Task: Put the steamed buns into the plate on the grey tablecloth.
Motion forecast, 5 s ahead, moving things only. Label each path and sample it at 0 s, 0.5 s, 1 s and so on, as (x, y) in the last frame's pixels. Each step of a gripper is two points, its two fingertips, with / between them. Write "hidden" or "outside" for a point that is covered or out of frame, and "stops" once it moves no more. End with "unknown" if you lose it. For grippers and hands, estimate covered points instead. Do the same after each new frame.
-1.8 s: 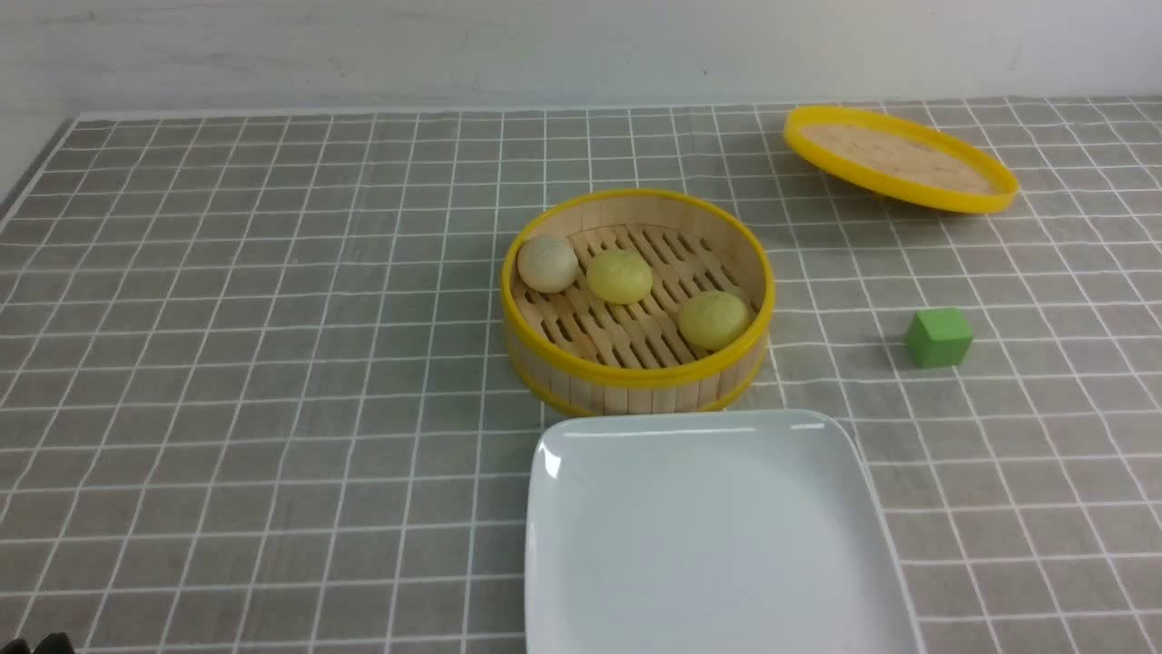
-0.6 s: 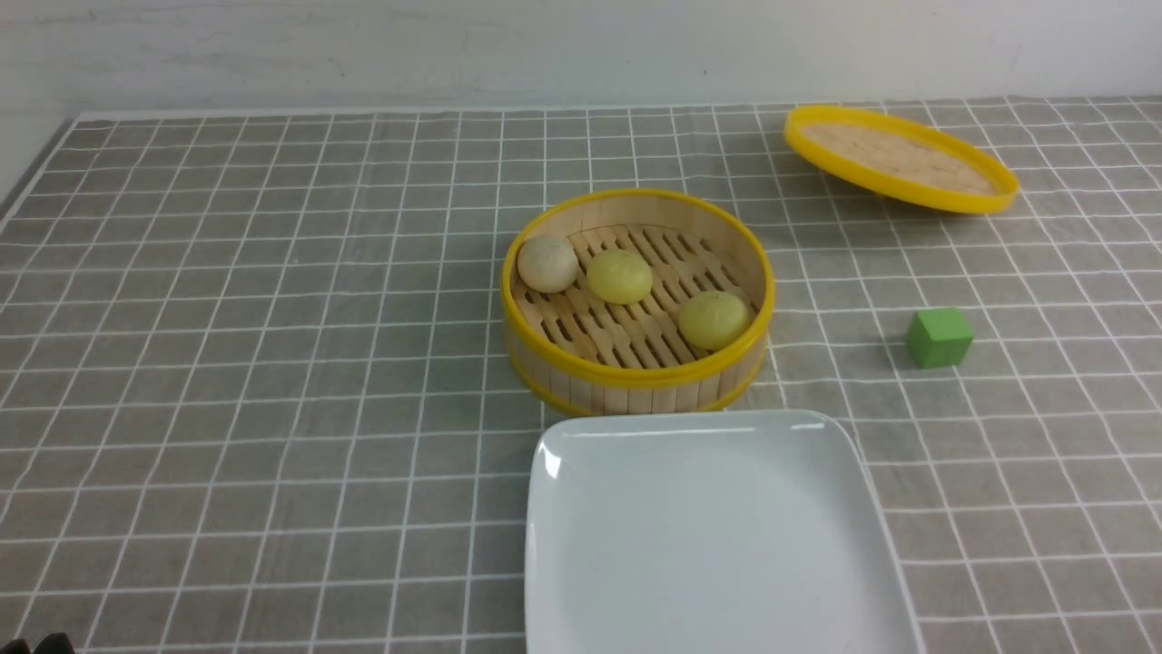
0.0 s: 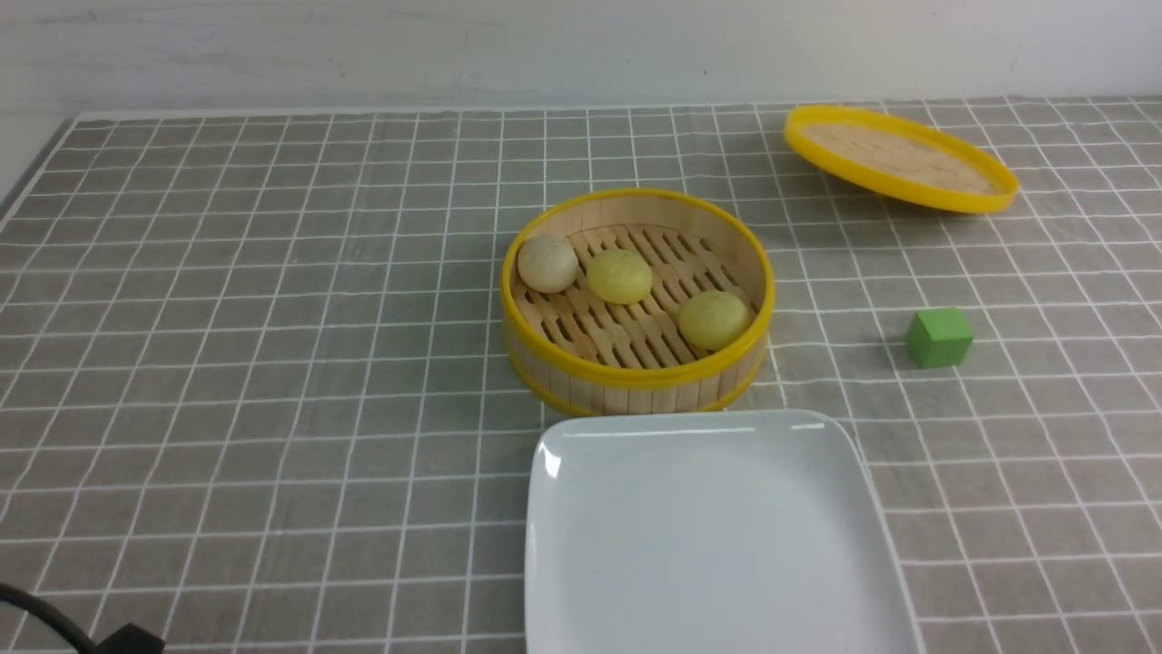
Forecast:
white steamed bun: (546, 263) (546, 263) (546, 263) (546, 263) (546, 263) (546, 263) (546, 263) (546, 263) (546, 263) (546, 268) (561, 206)
yellow steamed bun: (714, 320) (714, 320) (714, 320) (706, 313) (736, 301) (783, 437) (789, 588) stops
robot's left gripper: outside/(140, 643) (98, 607)/(99, 606) outside outside outside outside (175, 607)/(212, 590) (386, 371)/(448, 358) (574, 245)/(631, 251) (536, 259)/(586, 271) (550, 243)/(552, 243)
robot's right gripper: outside outside (961, 378)/(973, 379) (706, 292)/(740, 282) (683, 253)/(685, 252) (803, 462)/(809, 459) (765, 516)/(824, 473) (1146, 454)/(1146, 454) outside (1155, 542)/(1157, 541) (1151, 545)/(1153, 543)

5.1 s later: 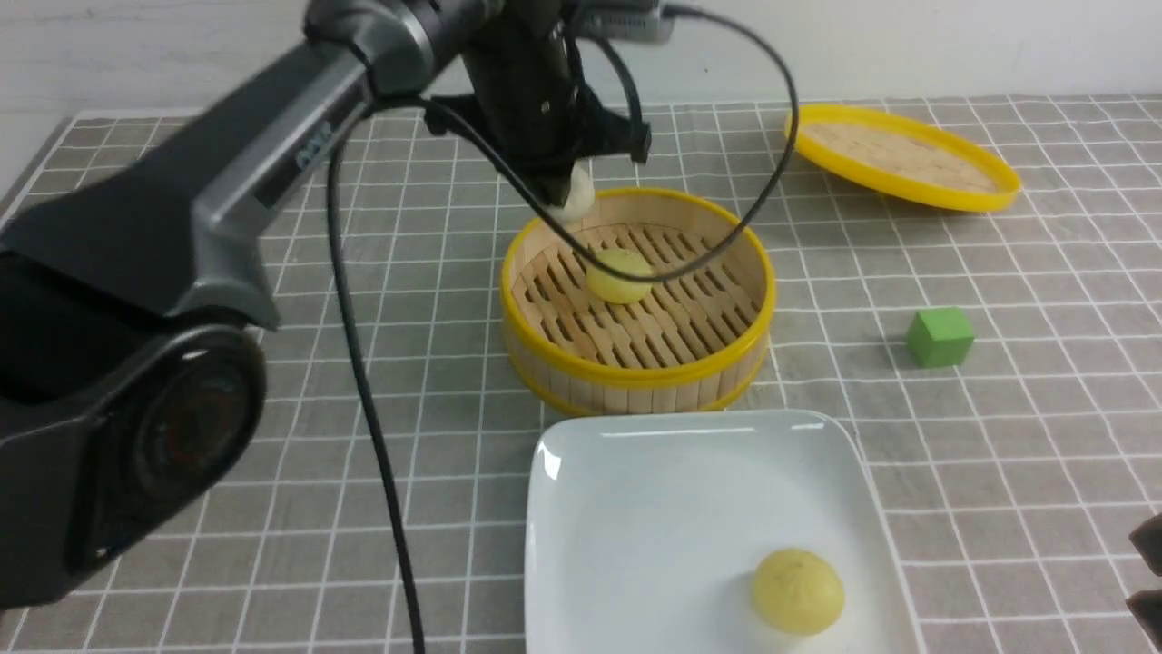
white steamed bun: (565, 191) (598, 337) (619, 515) (653, 489) (654, 492) (658, 490) (658, 491) (657, 492) hidden (657, 492) (657, 492)
yellow steamed bun: (619, 276) (619, 276) (619, 276) (619, 276) (626, 279) (599, 146) (594, 388) (607, 584) (581, 586) stops
robot's left gripper: (556, 194)/(558, 194) (580, 414)/(583, 415) (597, 554)/(622, 562) (562, 257)/(617, 265) (594, 268)/(639, 270) (603, 152)/(606, 152) (589, 472)/(593, 474) (619, 543)/(625, 544) (596, 538)/(650, 552) (577, 451)/(616, 462) (573, 443)/(573, 443)
robot's right gripper: (1150, 546)/(1152, 545) (1147, 551)/(1151, 549) (1142, 552)/(1147, 550) (1141, 555)/(1146, 552) (1134, 552)/(1141, 547) (1130, 554)/(1140, 548) (1120, 555)/(1132, 548) (1128, 551)/(1140, 543) outside outside outside

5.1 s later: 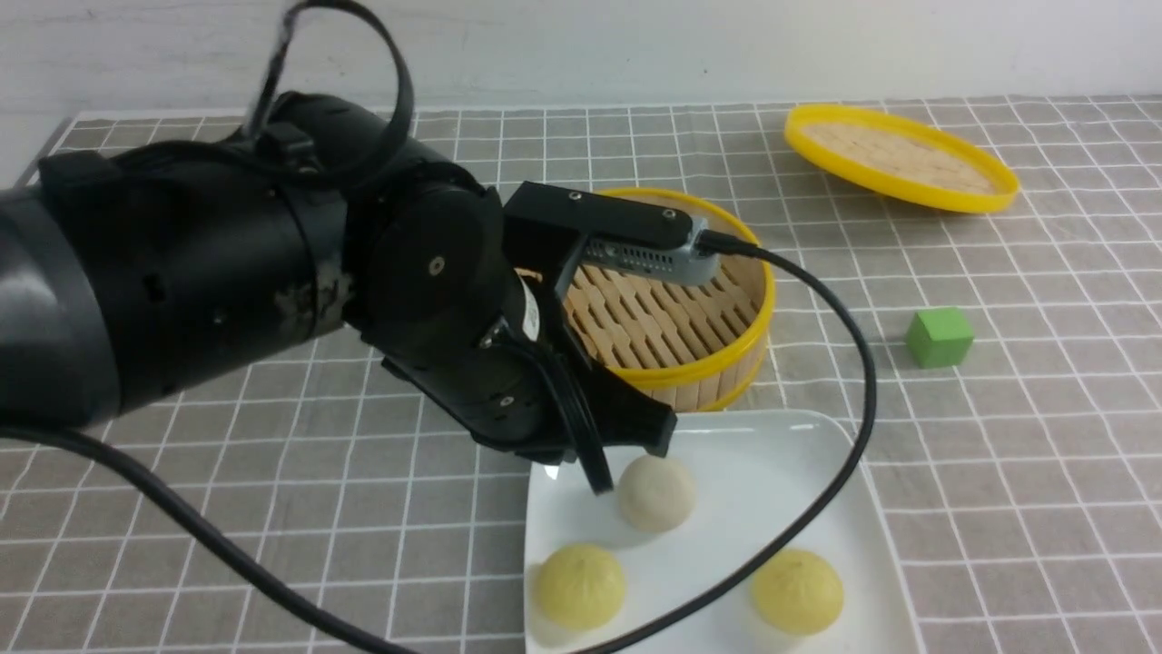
robot's left gripper: (571, 441)/(571, 441) (569, 433)/(571, 434) (562, 428)/(567, 430) (553, 405)/(559, 407) (332, 279)/(340, 282) (110, 387)/(118, 389) (290, 442)/(296, 443) (247, 467)/(254, 468) (108, 470)/(119, 472) (23, 624)/(38, 624) outside

